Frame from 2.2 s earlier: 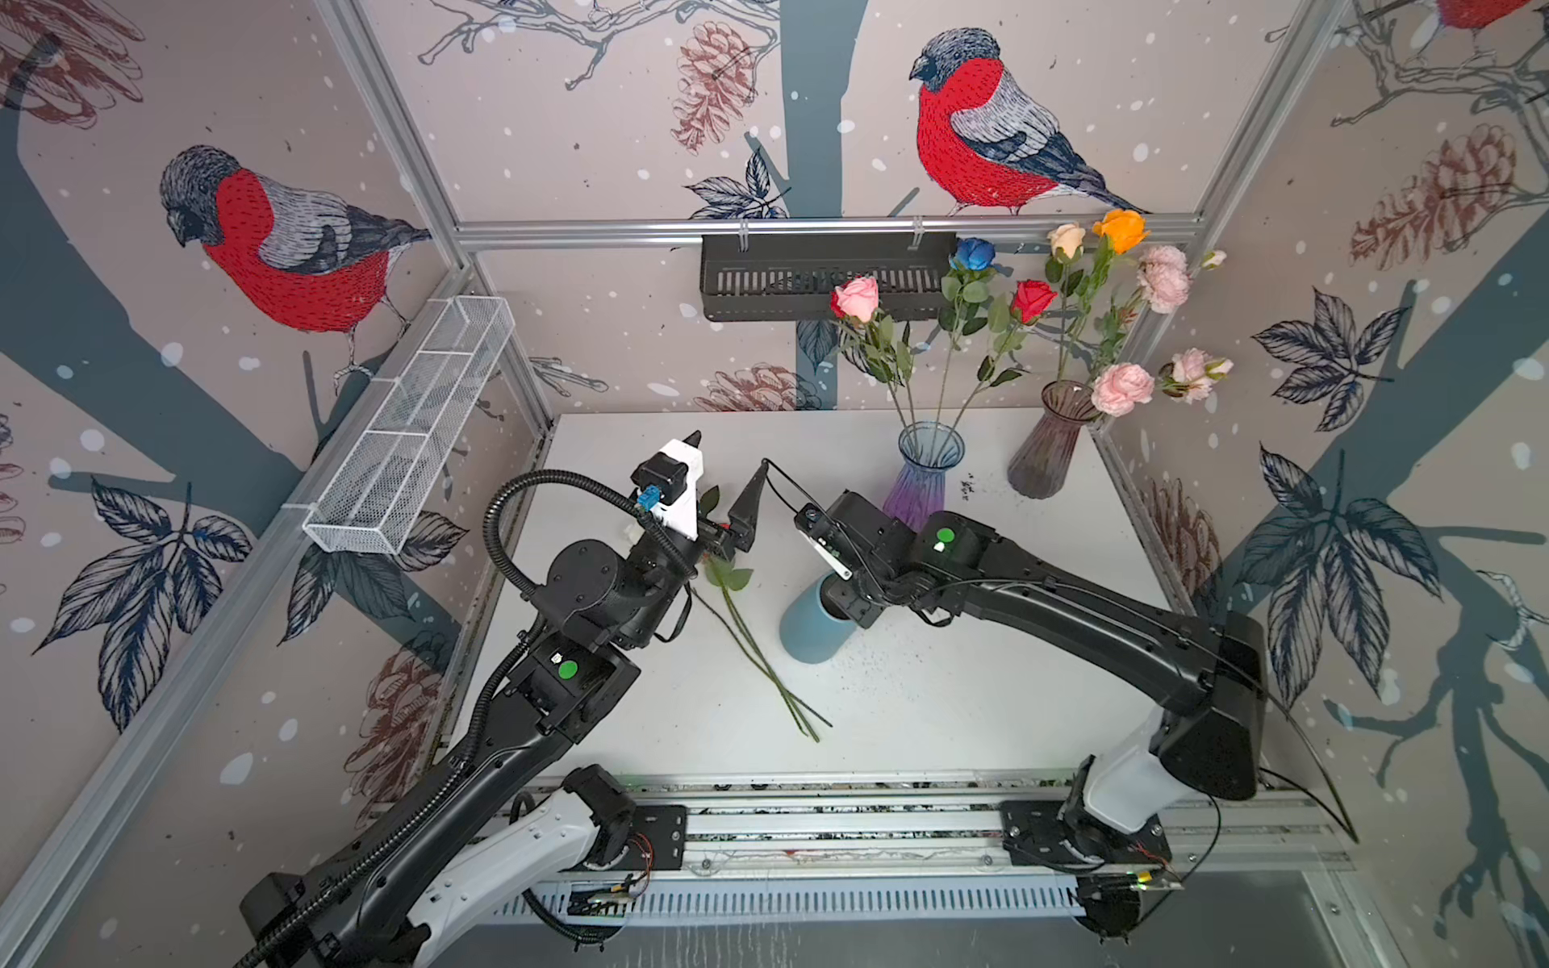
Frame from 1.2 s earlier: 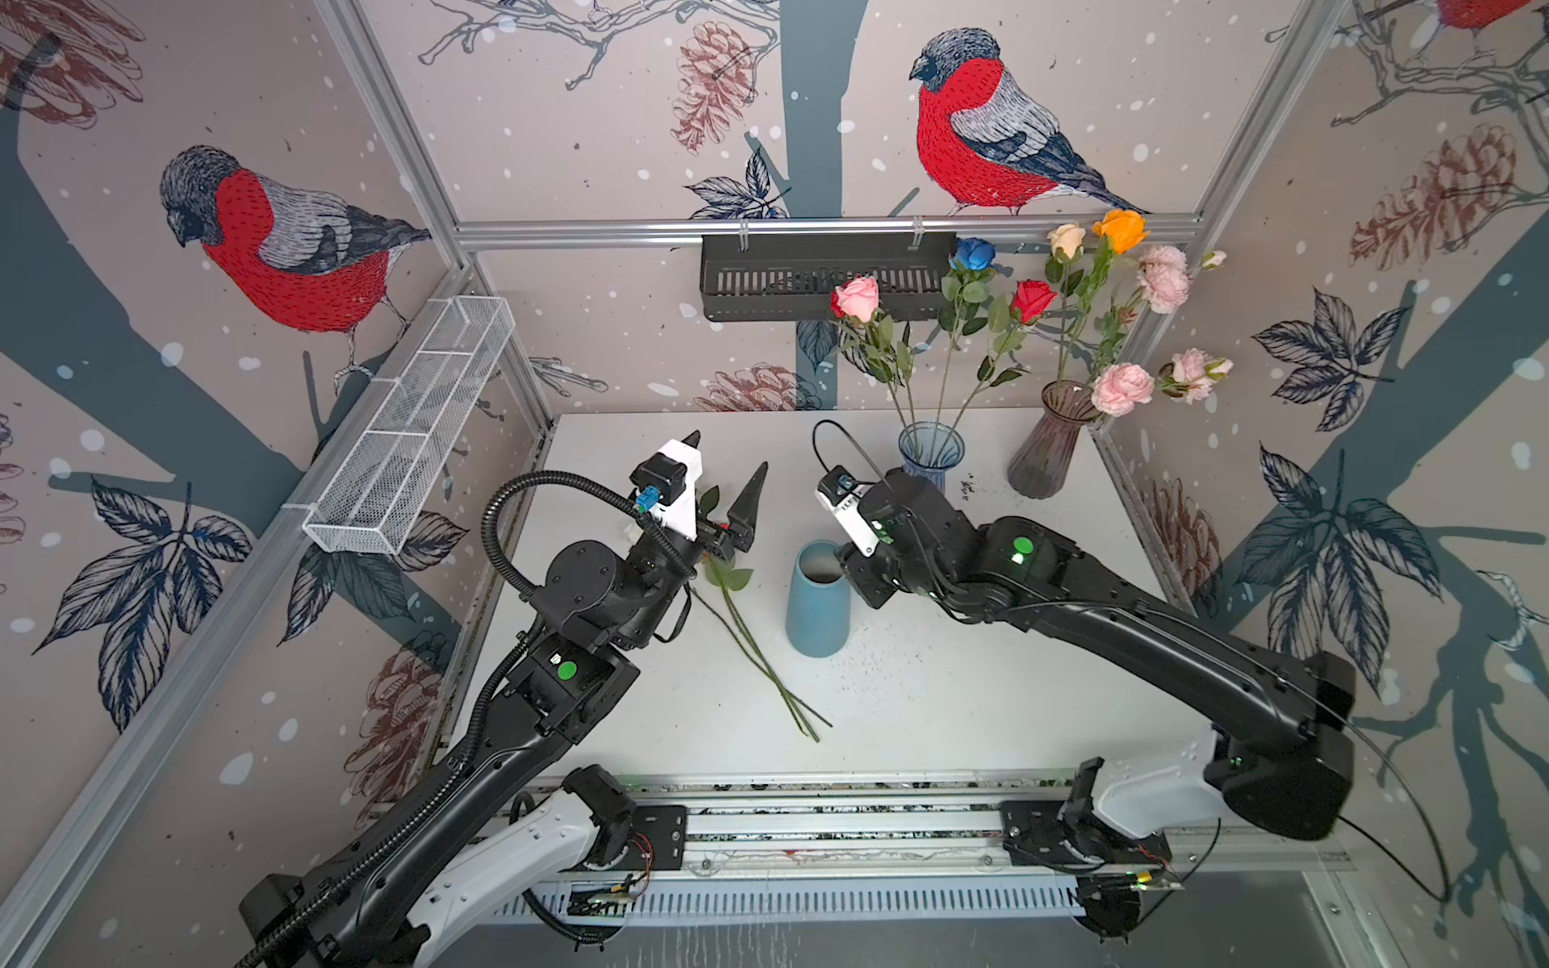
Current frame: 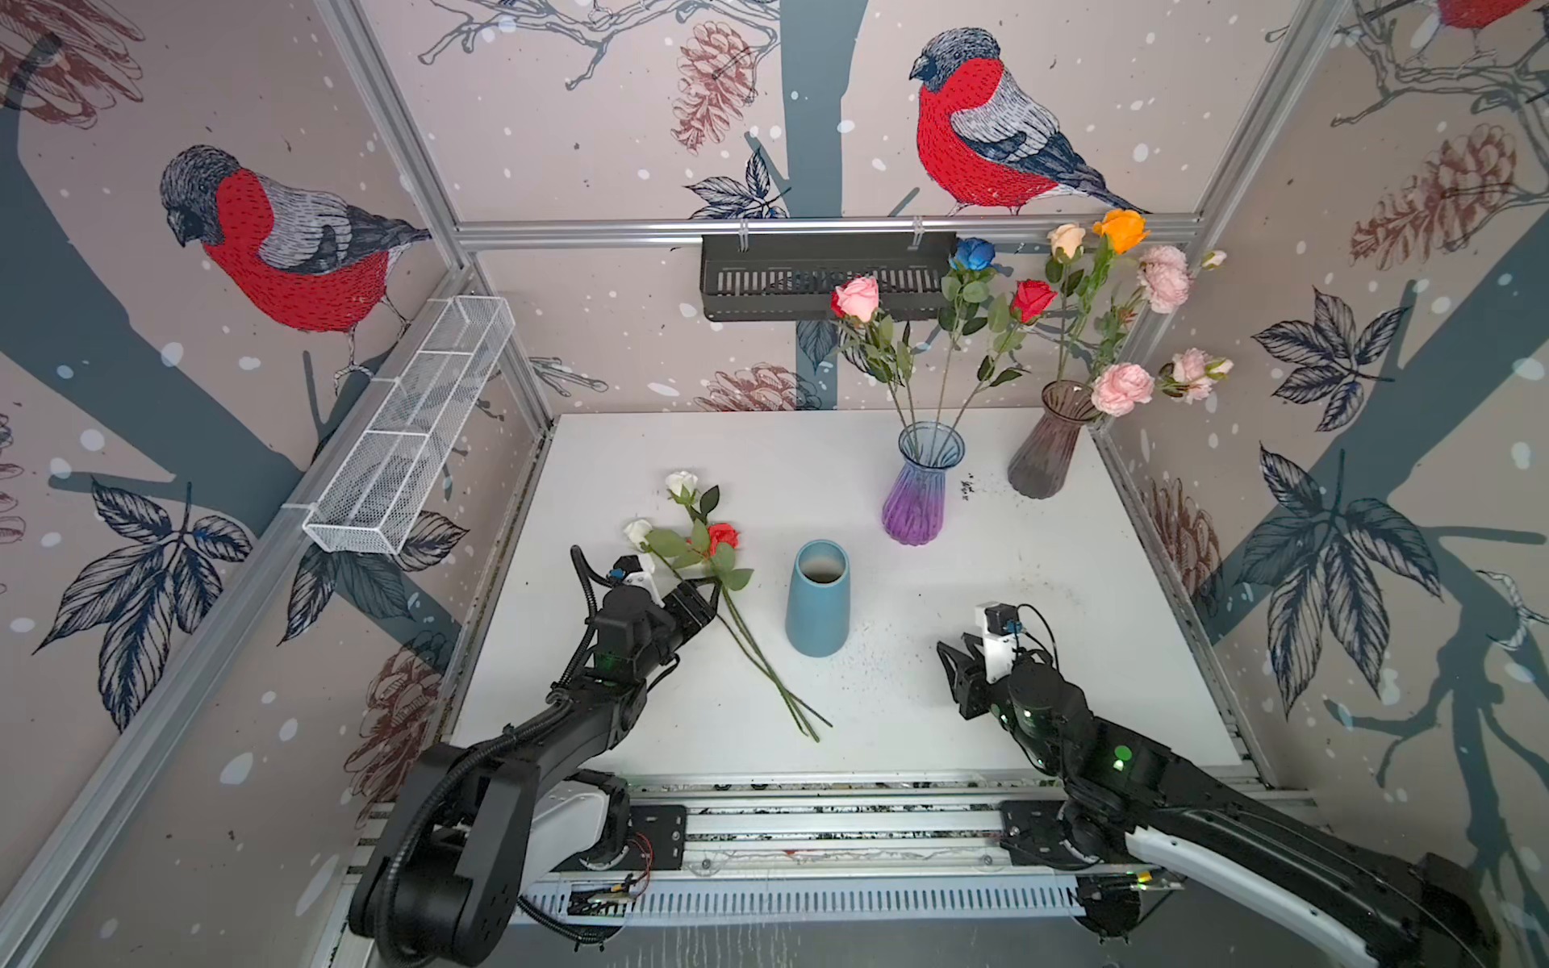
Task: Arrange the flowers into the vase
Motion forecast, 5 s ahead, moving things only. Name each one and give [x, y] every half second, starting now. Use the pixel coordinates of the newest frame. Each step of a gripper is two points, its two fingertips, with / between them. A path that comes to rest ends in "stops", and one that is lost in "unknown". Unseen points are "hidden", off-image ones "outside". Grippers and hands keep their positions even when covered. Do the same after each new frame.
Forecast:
white rose with bare stem: [721, 620] [721, 620] [721, 617] [702, 574] [654, 439] [715, 388] [775, 370] [791, 421] [787, 484] stops
robot's left gripper: [698, 599]/[719, 580] [710, 609]/[723, 588] [716, 600]/[718, 597] [702, 557]/[703, 555] [671, 445]/[674, 445] [738, 412]/[741, 413] [795, 396]/[798, 398] [812, 425]/[816, 428] [777, 430]/[819, 450] [776, 433]/[818, 452] [802, 430]/[838, 446]

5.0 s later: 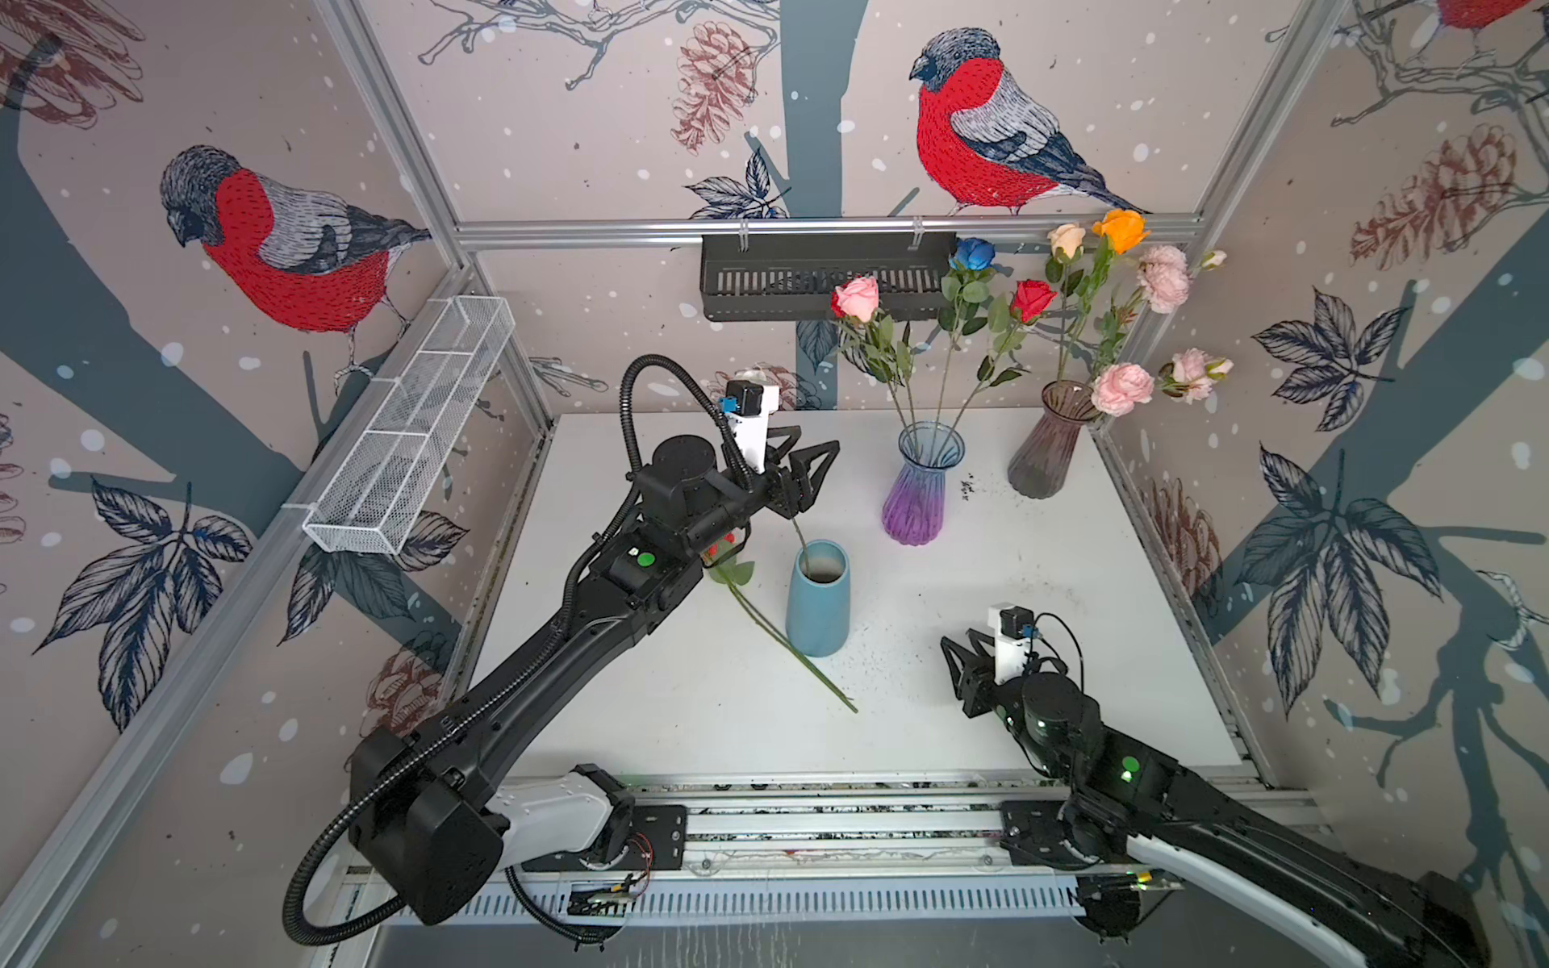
white rose with bare stem: [782, 482] [782, 482] [782, 482] [789, 480] [819, 477] [852, 477] [835, 472] stops
robot's left gripper: [802, 430]/[838, 446] [873, 434]/[904, 455] [764, 440]/[783, 447] [764, 461]/[766, 461] [801, 442]/[836, 453] [790, 434]/[830, 446] [722, 521]/[756, 526] [716, 588]/[738, 577] stops

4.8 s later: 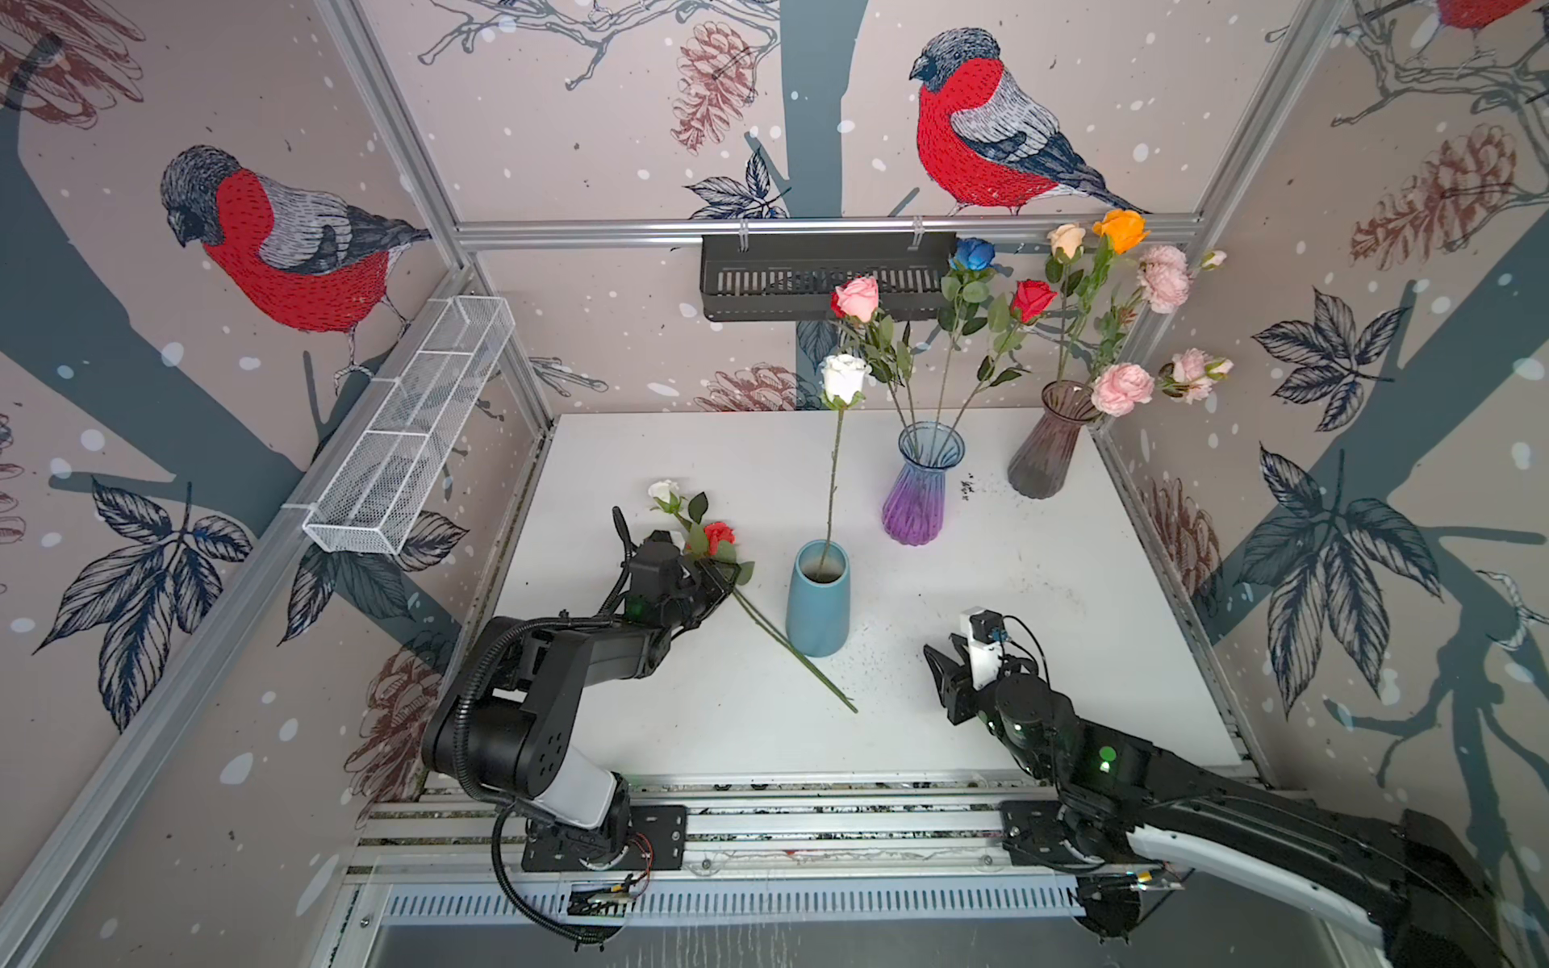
white rose with leafy stem: [733, 586] [733, 586] [728, 544] [682, 457] [686, 416] [712, 406] [758, 411] [752, 407] [753, 405] [765, 408] [777, 411]
robot's left gripper: [728, 580]/[739, 568] [730, 592]/[741, 579] [731, 554]/[733, 552] [703, 494]/[705, 494] [703, 453]/[706, 455] [751, 464]/[754, 466] [777, 464]/[780, 467] [767, 454]/[770, 456] [762, 450]/[766, 452] [771, 450]/[775, 452] [784, 466]/[787, 468]

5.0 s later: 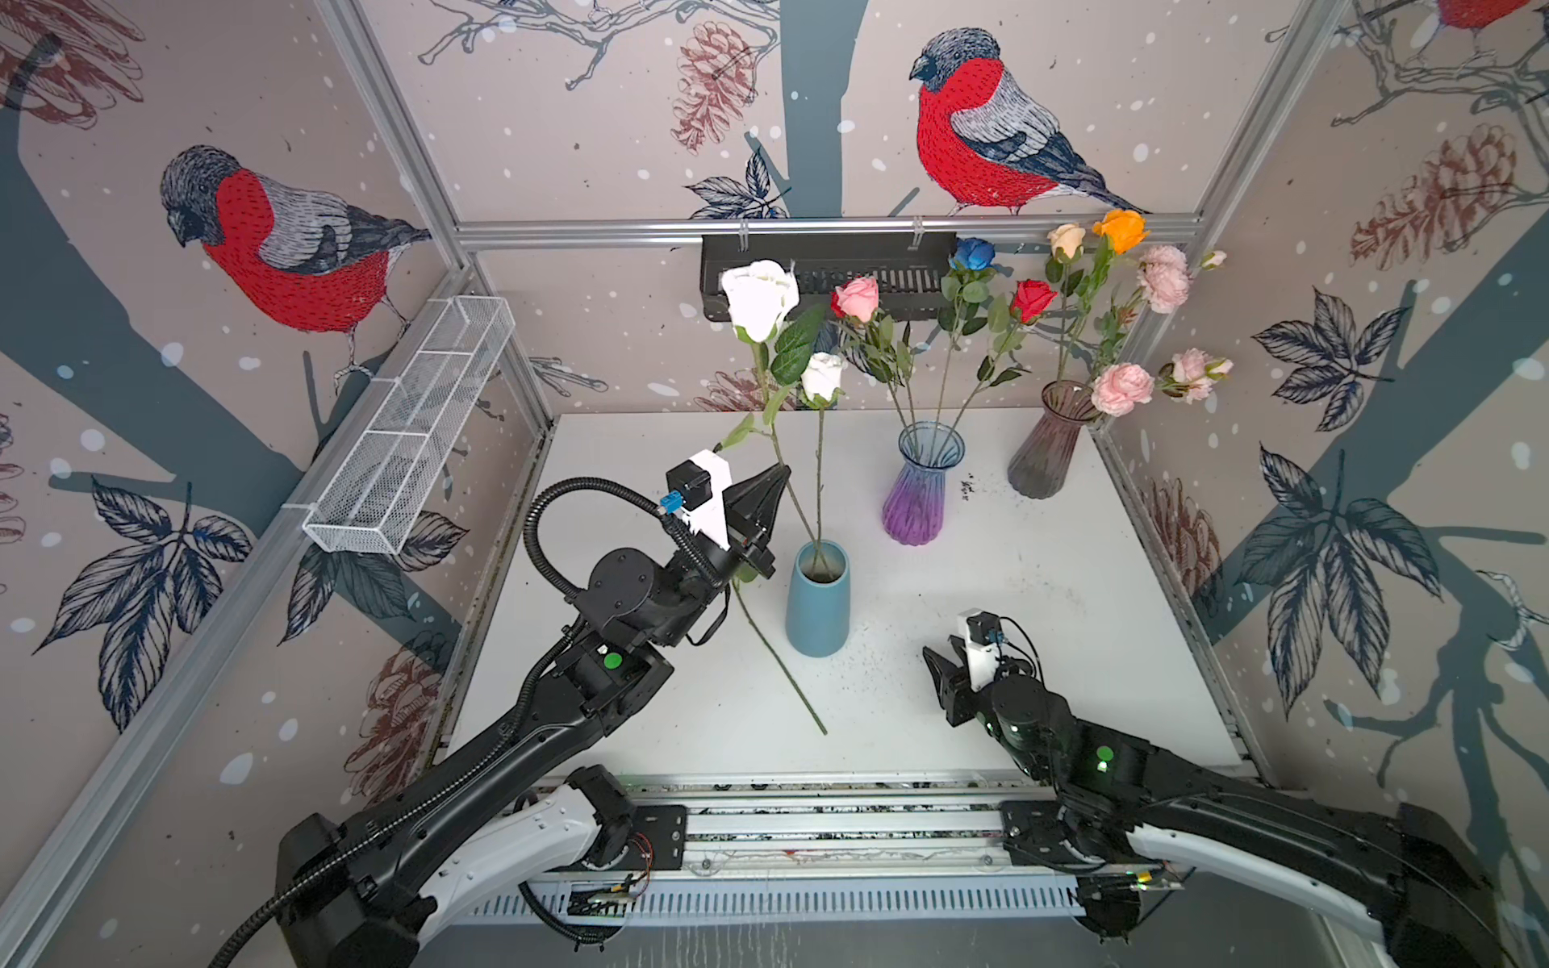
white rose with leafy stem: [777, 411] [771, 436] [765, 460] [762, 477] stops
robot's left gripper: [784, 466]/[787, 468] [732, 476]/[786, 497] [669, 523]/[720, 536] [700, 594]/[731, 590] [710, 605]/[737, 594] [726, 590]/[749, 580] [717, 600]/[728, 596] [704, 577]/[722, 567] [642, 549]/[691, 555] [623, 592]/[663, 603] [608, 593]/[648, 600]
robot's right gripper: [925, 651]/[950, 640] [925, 651]/[950, 641] [922, 654]/[948, 643] [917, 658]/[941, 646] [915, 658]/[940, 646] [917, 658]/[942, 645] [921, 655]/[947, 643] [926, 653]/[953, 642] [945, 644]/[970, 635] [803, 698]/[830, 672] [721, 729]/[747, 697]

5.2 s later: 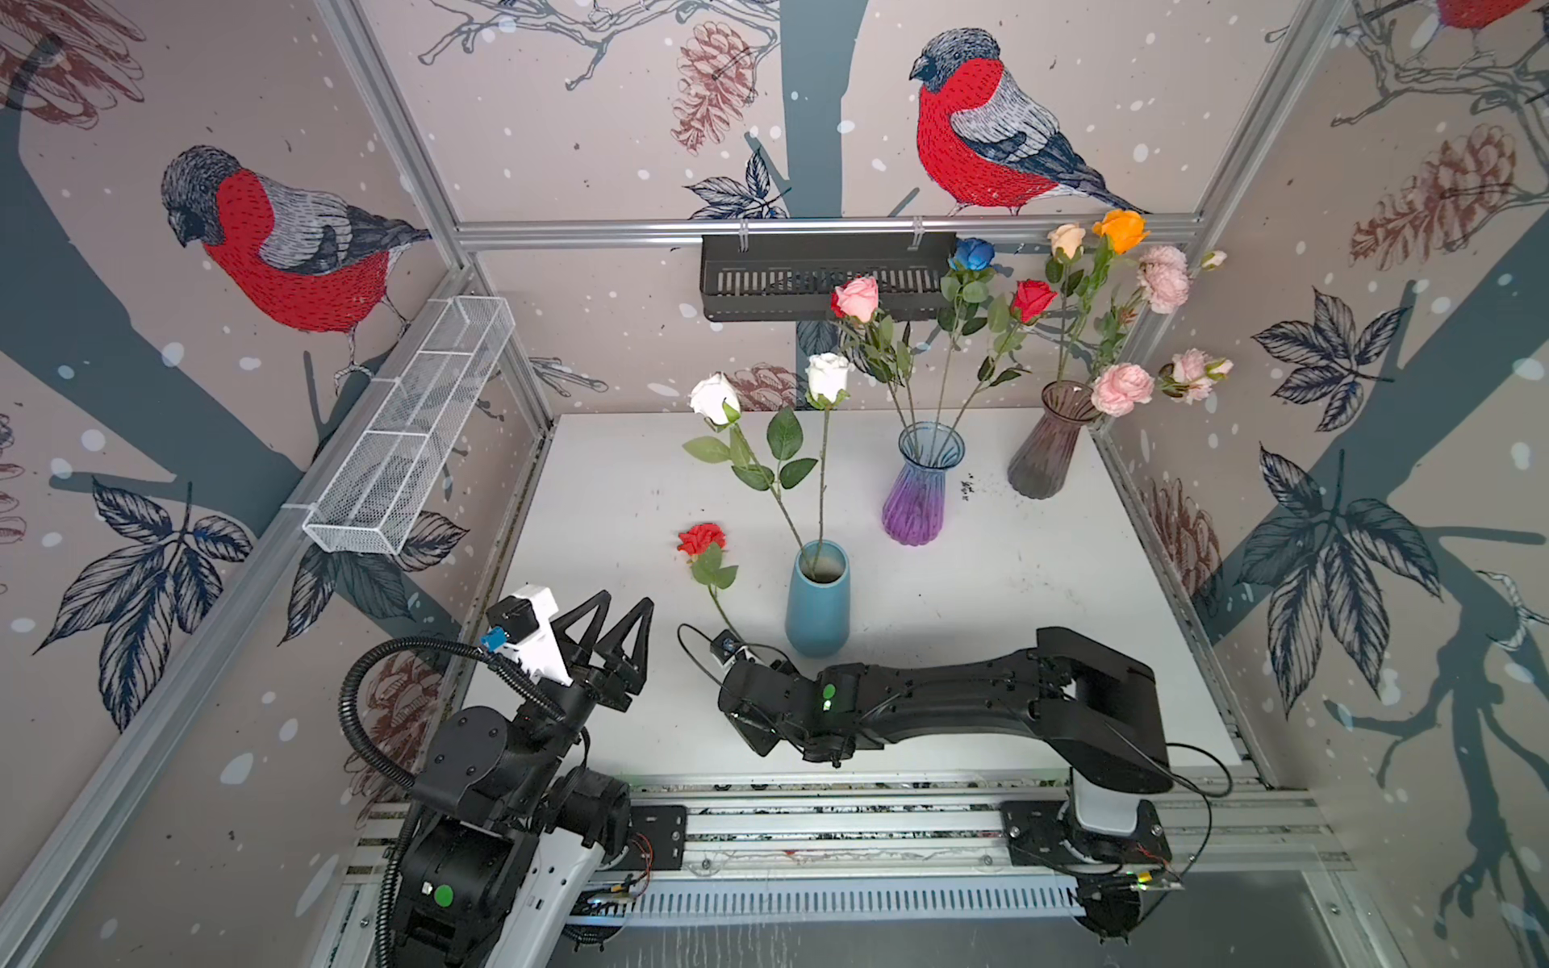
robot's left gripper: [610, 592]/[650, 599] [617, 591]/[655, 598] [645, 589]/[680, 597] [665, 584]/[701, 594] [655, 531]/[699, 543] [653, 531]/[697, 542] [650, 530]/[695, 541] [664, 533]/[703, 547] [707, 545]/[733, 582] [690, 535]/[721, 566] [686, 534]/[719, 565]
robot's right gripper: [733, 713]/[760, 684] [757, 709]/[784, 686] [773, 710]/[801, 690] [758, 710]/[778, 695] [735, 699]/[757, 681] [748, 706]/[765, 692] [753, 705]/[759, 700] [757, 675]/[759, 674] [789, 643]/[791, 641] [755, 696]/[772, 677] [794, 722]/[813, 704]

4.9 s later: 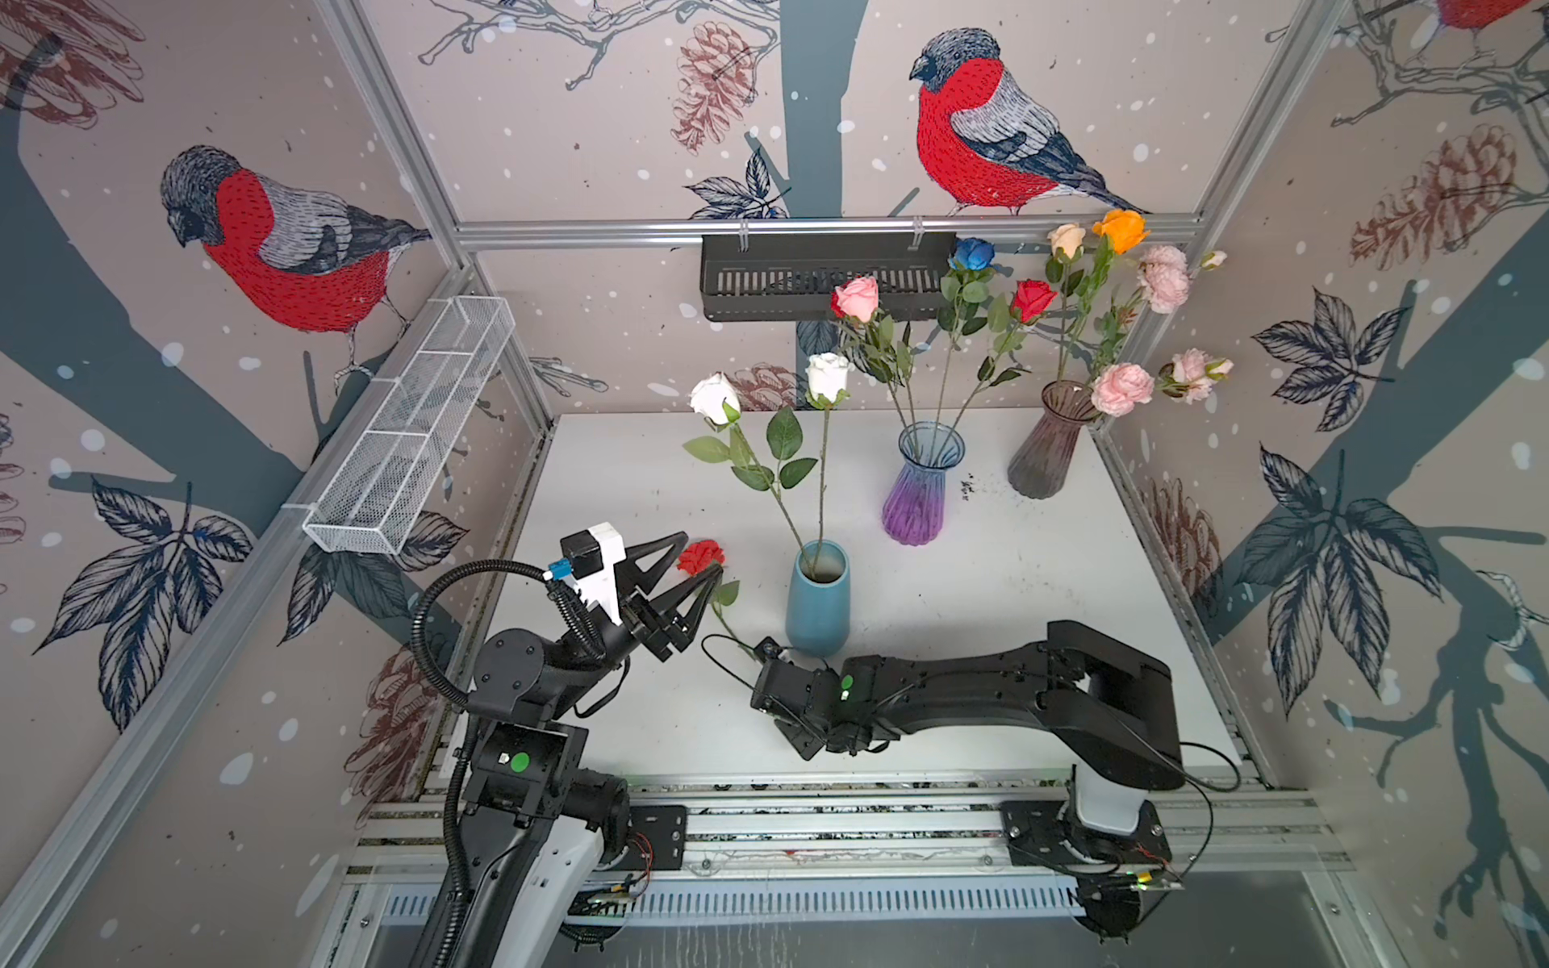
red rose: [743, 639] [741, 641] [742, 647] [743, 653] [743, 656] [742, 654] [751, 624] [768, 571] [745, 568] [723, 565] [723, 499]
robot's left gripper: [686, 534]/[719, 565] [685, 535]/[718, 566] [685, 534]/[719, 564] [691, 573]/[711, 612] [678, 571]/[701, 605] [672, 572]/[698, 607] [671, 574]/[698, 611] [705, 592]/[714, 632] [726, 597]/[728, 628] [734, 602]/[734, 606] [739, 545]/[740, 548]
robot's right gripper: [791, 721]/[810, 702] [785, 711]/[787, 709] [772, 672]/[774, 670] [773, 668]/[790, 654] [749, 685]/[767, 669] [734, 669]/[735, 667] [731, 642]/[734, 639] [789, 619]/[792, 616] [750, 631]/[752, 627] [732, 639]/[734, 634] [853, 604]/[882, 576]

